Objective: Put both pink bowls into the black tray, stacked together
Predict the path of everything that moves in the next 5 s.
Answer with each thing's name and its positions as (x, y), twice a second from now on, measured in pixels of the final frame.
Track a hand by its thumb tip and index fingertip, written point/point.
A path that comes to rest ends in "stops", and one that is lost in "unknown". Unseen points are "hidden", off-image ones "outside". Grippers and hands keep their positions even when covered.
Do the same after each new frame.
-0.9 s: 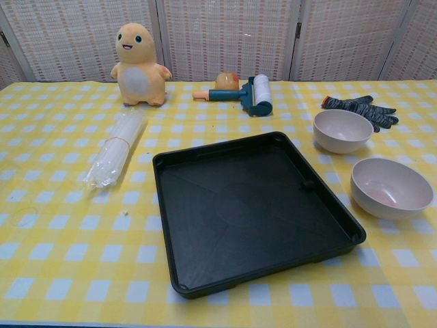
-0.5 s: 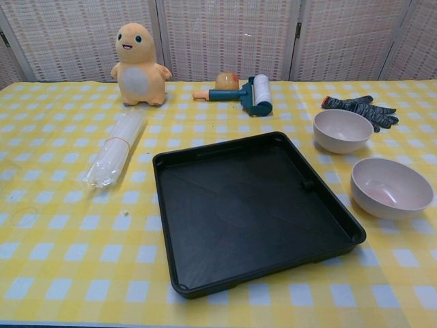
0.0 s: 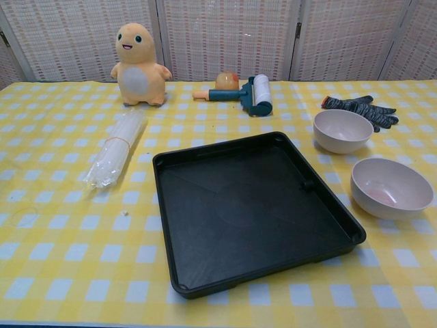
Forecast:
pink bowl: (391, 188) (391, 188) (389, 187) (379, 178) (359, 157) (280, 160) (258, 175) (249, 180) stops
right robot hand: outside (433, 208)/(425, 185) (416, 215)/(401, 196) (402, 204)/(399, 197) (386, 180)/(383, 172) (307, 180)/(303, 172) (284, 196)/(278, 188) (290, 193)/(263, 160) (353, 151)/(324, 121) (375, 133)/(361, 124) (359, 145)/(348, 136)

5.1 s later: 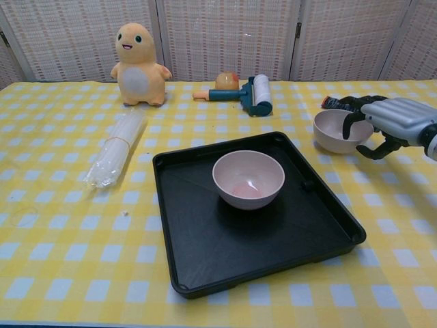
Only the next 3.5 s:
pink bowl: (343, 131) (335, 133) (322, 116) (270, 119) (246, 142) (246, 153) (248, 168) (251, 172)
right robot hand: (356, 147)/(345, 139) (352, 146)/(349, 139) (343, 126)/(339, 115) (299, 131)/(294, 121) (276, 156)/(270, 147) (274, 167)/(269, 159) (276, 184)/(271, 176) (296, 178)/(264, 138)

